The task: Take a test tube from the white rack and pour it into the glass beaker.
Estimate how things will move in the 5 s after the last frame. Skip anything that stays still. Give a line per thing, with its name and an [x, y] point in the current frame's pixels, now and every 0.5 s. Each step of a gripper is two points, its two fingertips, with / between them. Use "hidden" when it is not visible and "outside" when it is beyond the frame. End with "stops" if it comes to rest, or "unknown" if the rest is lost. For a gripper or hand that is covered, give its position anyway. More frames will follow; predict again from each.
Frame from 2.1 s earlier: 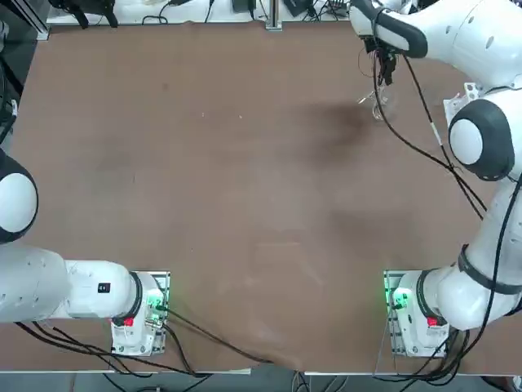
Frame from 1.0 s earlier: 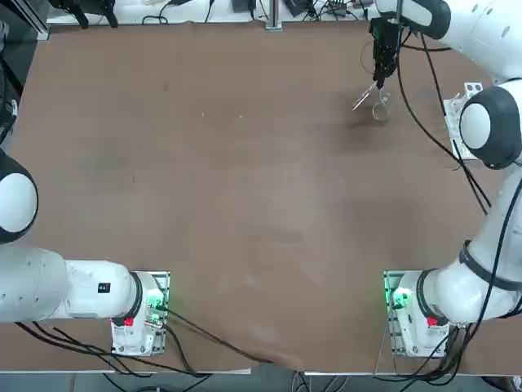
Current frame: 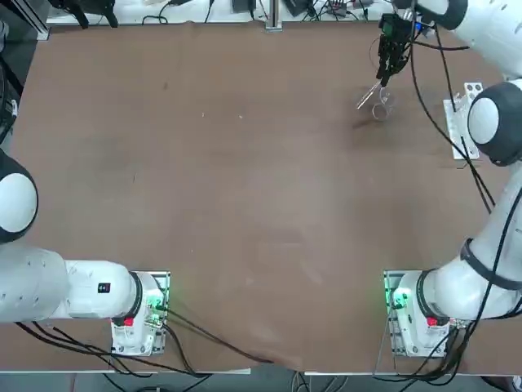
right gripper: [378, 78]/[383, 86] [380, 80]/[385, 88] [383, 82]/[388, 91] [386, 84]/[392, 94] [385, 86]/[390, 95] stops

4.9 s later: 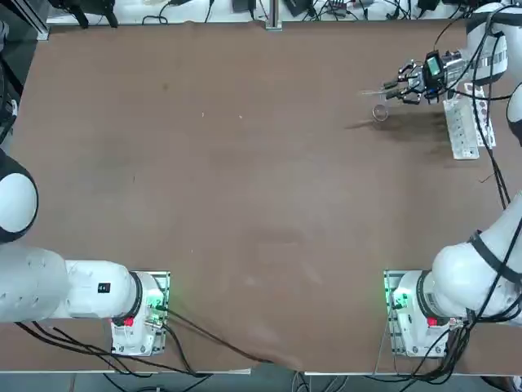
clear glass test tube: [374, 92] [375, 92] [375, 92] [375, 92] [393, 91] [410, 91] [427, 90] [468, 80] [487, 73] stops
right gripper: [384, 86]/[387, 96] [385, 86]/[387, 96] [385, 87]/[387, 97] [385, 87]/[387, 97] [403, 81]/[406, 91] [420, 76]/[426, 85] [438, 71]/[445, 79] [476, 61]/[485, 68] [493, 51]/[502, 57] [492, 46]/[499, 53] [490, 49]/[497, 56]

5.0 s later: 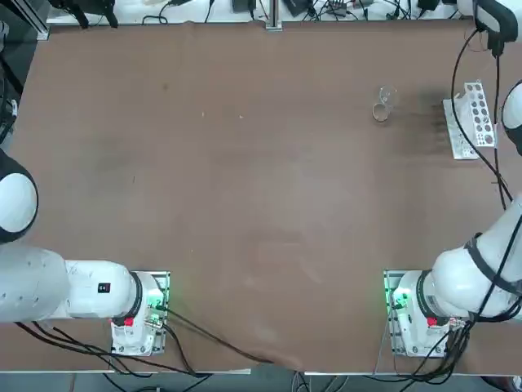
clear glass test tube: [484, 72] [483, 75] [483, 78] [484, 78] [483, 80] [481, 83] [480, 86] [477, 89] [473, 92] stops
right gripper: [490, 49]/[497, 56] [489, 56]/[495, 64] [489, 60]/[494, 67] [491, 60]/[496, 68] [490, 64]/[495, 71] [488, 68]/[493, 75] [487, 72]/[491, 79] [483, 78]/[488, 85] [480, 83]/[484, 91] [478, 87]/[483, 96] [479, 77]/[489, 94]

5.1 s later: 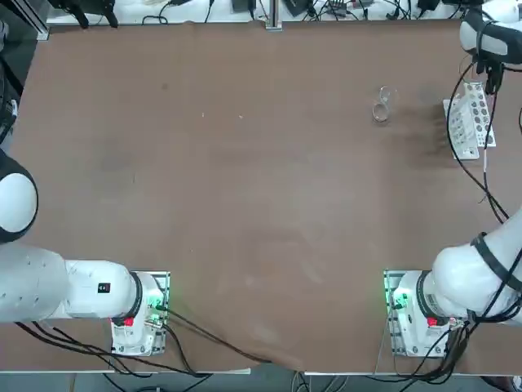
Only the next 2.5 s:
right gripper: [479, 75]/[490, 94] [476, 67]/[494, 82] [450, 58]/[475, 69] [440, 43]/[468, 53] [444, 30]/[475, 33] [445, 27]/[475, 26]

